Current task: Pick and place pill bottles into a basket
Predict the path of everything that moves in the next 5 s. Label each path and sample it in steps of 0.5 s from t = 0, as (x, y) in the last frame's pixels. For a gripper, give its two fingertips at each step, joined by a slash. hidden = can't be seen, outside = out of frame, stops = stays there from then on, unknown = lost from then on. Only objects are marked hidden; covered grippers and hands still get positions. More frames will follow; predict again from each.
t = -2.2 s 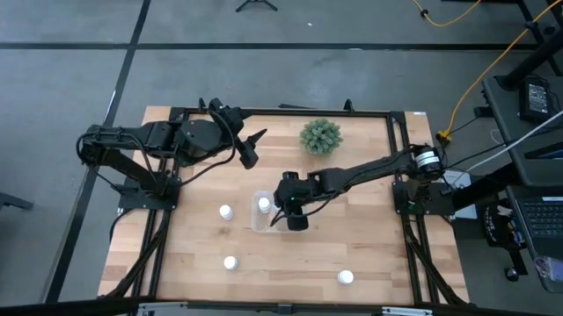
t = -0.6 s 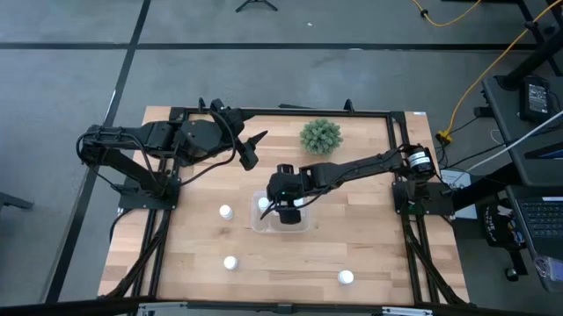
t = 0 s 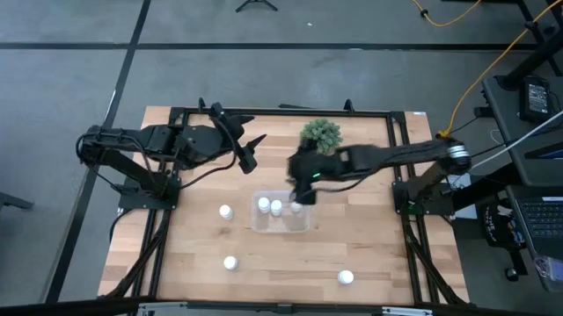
robot's left gripper: (255, 118)/(266, 134) (237, 111)/(249, 129) (242, 119)/(251, 139) (243, 121)/(251, 140) (240, 121)/(249, 140) (240, 134)/(246, 153) stops
robot's right gripper: (287, 181)/(288, 161) (347, 215)/(341, 193) (348, 257)/(353, 238) (354, 266)/(368, 254) (352, 279)/(365, 265) (336, 275)/(350, 263) (341, 279)/(356, 268) (341, 281)/(357, 270) (339, 285)/(354, 274) (341, 282)/(349, 276) (333, 268)/(340, 260)

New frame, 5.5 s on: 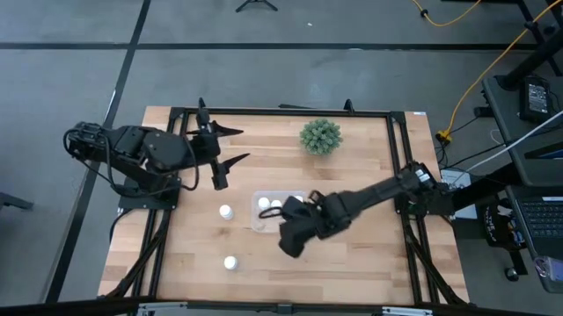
robot's left gripper: (244, 132)/(250, 153) (227, 112)/(235, 133) (227, 113)/(235, 135) (229, 117)/(236, 139) (229, 124)/(235, 146) (229, 127)/(234, 149) (228, 129)/(234, 151) (227, 139)/(230, 160) (223, 164)/(227, 180) (230, 179)/(237, 192) (218, 188)/(227, 198)
robot's right gripper: (290, 228)/(296, 219) (283, 229)/(287, 220) (289, 228)/(293, 219) (289, 229)/(293, 220) (289, 231)/(294, 220) (289, 234)/(295, 222) (285, 233)/(294, 218) (289, 205)/(299, 189) (295, 170)/(307, 153) (323, 158)/(331, 139) (334, 158)/(338, 139)

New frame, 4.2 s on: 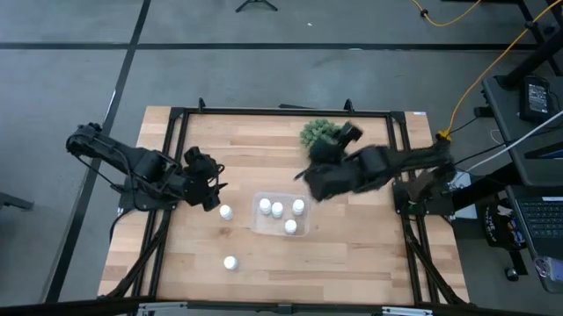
robot's left gripper: (221, 169)/(228, 184) (229, 180)/(237, 191) (211, 193)/(221, 202) (215, 198)/(227, 207) (216, 198)/(231, 209) (216, 202)/(232, 215) (226, 211)/(238, 223) (230, 213)/(237, 219) (240, 212)/(245, 219) (247, 202)/(252, 211) (265, 206)/(269, 215)
robot's right gripper: (312, 150)/(324, 134) (328, 163)/(332, 143) (331, 156)/(335, 137) (317, 155)/(321, 136) (314, 160)/(317, 140) (314, 162)/(317, 142) (314, 164)/(316, 145) (314, 165)/(316, 145) (315, 165)/(316, 145) (315, 165)/(316, 146) (318, 172)/(318, 153)

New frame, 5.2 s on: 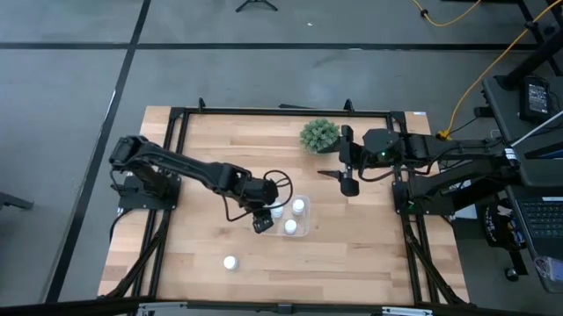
robot's left gripper: (267, 209)/(271, 218) (266, 216)/(269, 225) (264, 217)/(267, 226) (265, 213)/(270, 227) (260, 204)/(264, 221) (251, 175)/(261, 192) (230, 144)/(240, 163) (217, 143)/(219, 163) (190, 138)/(191, 156) (182, 144)/(184, 156) (196, 155)/(200, 165)
robot's right gripper: (318, 173)/(318, 154) (319, 175)/(318, 155) (319, 175)/(318, 156) (319, 176)/(318, 157) (319, 175)/(318, 156) (316, 170)/(316, 150) (311, 162)/(313, 142) stops

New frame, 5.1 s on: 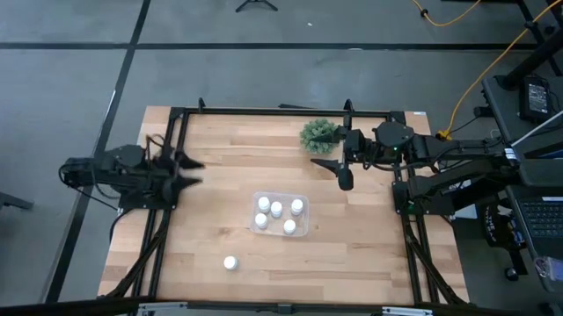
robot's left gripper: (205, 164)/(204, 177) (222, 179)/(216, 195) (225, 169)/(224, 184) (227, 178)/(223, 193) stops
robot's right gripper: (311, 160)/(313, 140) (311, 159)/(313, 139) (311, 160)/(313, 140) (311, 161)/(313, 141) (311, 161)/(313, 141) (311, 161)/(313, 141) (294, 188)/(292, 168) (257, 223)/(249, 202) (244, 252)/(233, 233) (243, 286)/(233, 268) (233, 277)/(227, 259)

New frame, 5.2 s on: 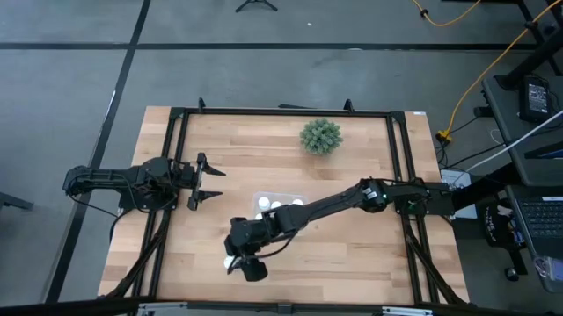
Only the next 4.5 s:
white pill bottle: (230, 263) (230, 263) (230, 263) (230, 263) (229, 262) (229, 261) (242, 241) (259, 225) (265, 228) hidden
robot's right gripper: (233, 270)/(228, 252) (235, 272)/(230, 255) (232, 272)/(228, 255) (231, 272)/(227, 255) (229, 269)/(226, 258) (227, 273)/(224, 263) (236, 249)/(233, 238) (260, 229)/(258, 218) (266, 236)/(264, 225) (260, 242)/(258, 231)

